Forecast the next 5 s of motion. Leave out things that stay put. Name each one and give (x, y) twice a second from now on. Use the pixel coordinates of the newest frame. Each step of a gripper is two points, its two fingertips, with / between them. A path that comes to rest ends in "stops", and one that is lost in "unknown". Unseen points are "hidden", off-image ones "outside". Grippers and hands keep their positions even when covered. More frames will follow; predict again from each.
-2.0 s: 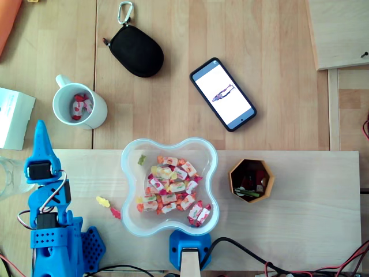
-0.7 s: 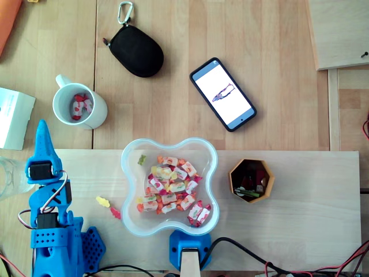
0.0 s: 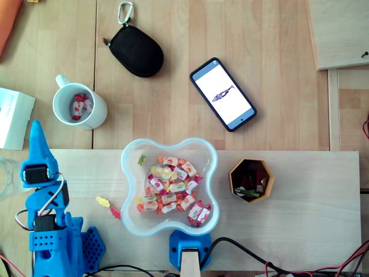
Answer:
gripper: (34, 120)/(34, 120) (43, 119)/(43, 119) (91, 177)/(92, 177) (99, 190)/(104, 190) (130, 181)/(135, 179) (142, 191)/(148, 188) (153, 183)/(162, 178) (152, 185)/(162, 180) (147, 188)/(165, 178) (149, 177)/(165, 165) (152, 175)/(167, 162)

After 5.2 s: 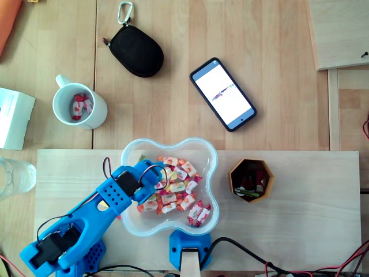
pink and white wrapped candy: (156, 184) hidden hidden hidden hidden hidden (114, 116) (82, 106) (63, 102) (67, 104) (67, 104)
gripper: (145, 180)/(161, 167) (148, 187)/(165, 175) (146, 189)/(163, 177) (148, 187)/(152, 184) (156, 181)/(160, 178) (161, 155)/(165, 152) (125, 125)/(130, 121) (85, 111)/(89, 107) (62, 108)/(67, 105) stops

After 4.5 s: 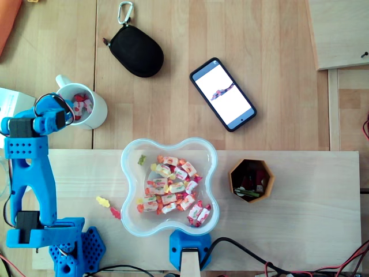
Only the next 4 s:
pink and white wrapped candy: (67, 104) (67, 104) (86, 106) stops
gripper: (64, 109)/(68, 106) (64, 109)/(68, 106) (64, 109)/(77, 99) (57, 106)/(77, 86) (22, 105)/(15, 76) (18, 97)/(3, 80) (19, 105)/outside (25, 122)/(7, 125) (29, 127)/(12, 132)

